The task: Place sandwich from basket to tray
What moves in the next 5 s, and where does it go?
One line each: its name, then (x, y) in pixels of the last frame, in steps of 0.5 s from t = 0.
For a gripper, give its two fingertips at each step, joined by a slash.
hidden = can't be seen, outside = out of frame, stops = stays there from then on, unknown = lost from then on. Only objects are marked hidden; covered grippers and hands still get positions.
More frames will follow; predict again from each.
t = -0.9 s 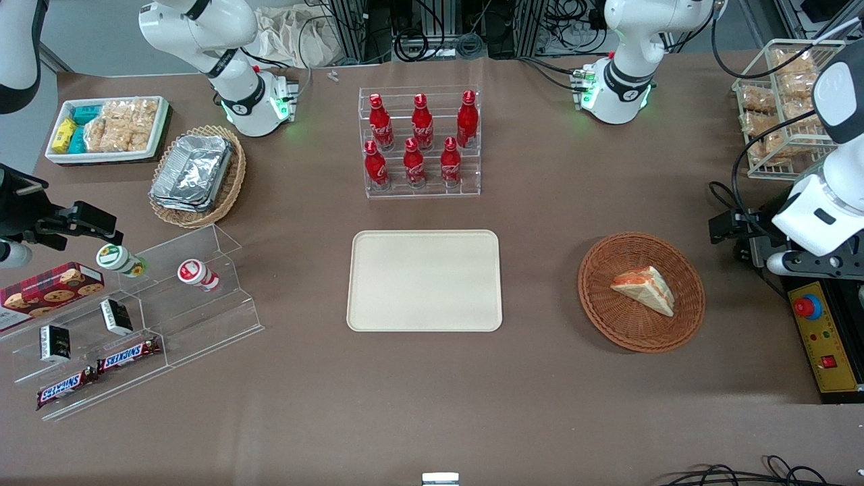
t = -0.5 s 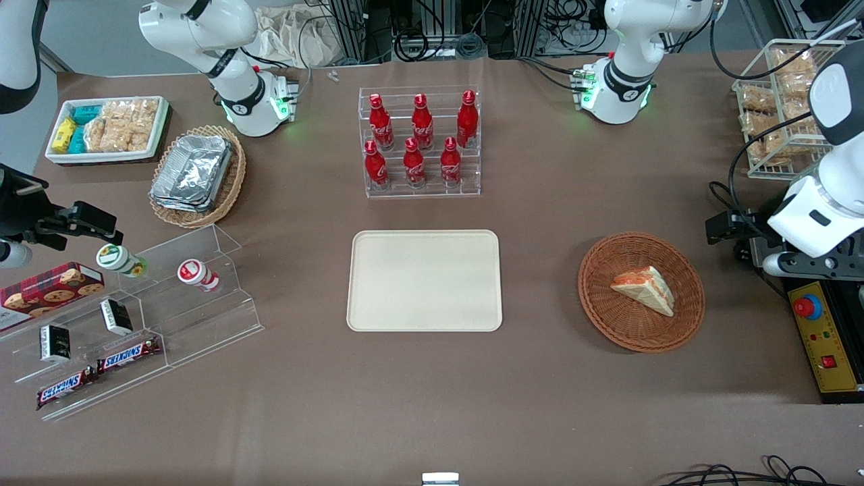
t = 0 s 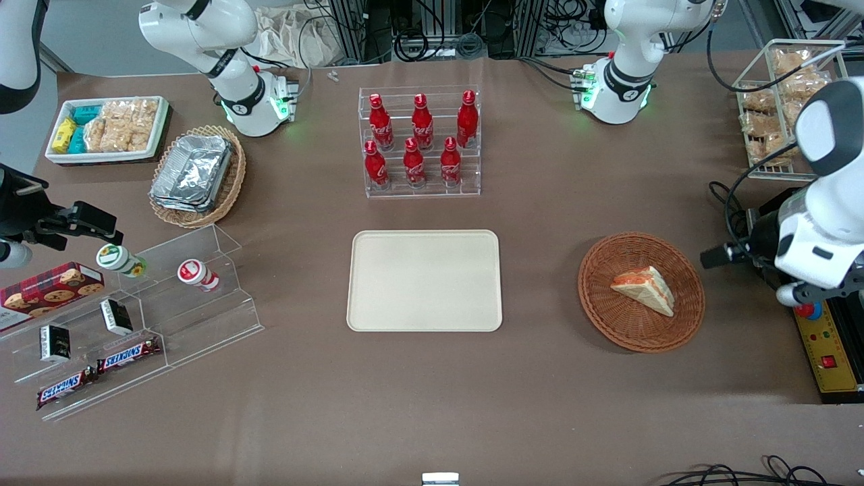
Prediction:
triangular sandwich: (645, 289) (645, 289) (645, 289) (645, 289) (644, 290) (643, 291) (632, 291) (613, 290) (593, 289) hidden hidden
gripper: (707, 272)/(753, 259) (675, 298)/(698, 267) (658, 301)/(676, 267) (653, 301)/(671, 268) (647, 299)/(664, 267) (642, 301)/(654, 276) (635, 303)/(640, 291) (660, 301)/(664, 293) (633, 292)/(641, 286) (532, 279)/(540, 275) (472, 277)/(481, 276)

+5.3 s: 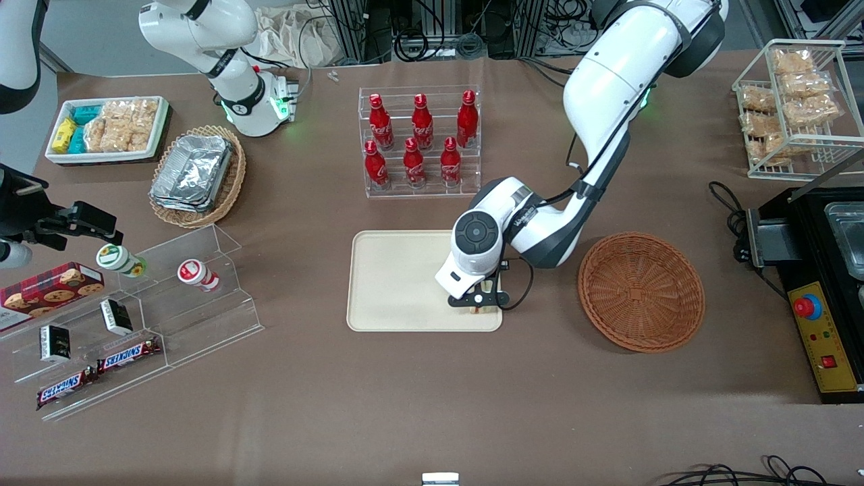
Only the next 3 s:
gripper: (474, 277)/(482, 276) (473, 279)/(480, 279) (462, 280)/(490, 280) (477, 291)/(517, 286) (539, 285)/(584, 275) (600, 256)/(648, 250) (650, 228)/(701, 228)

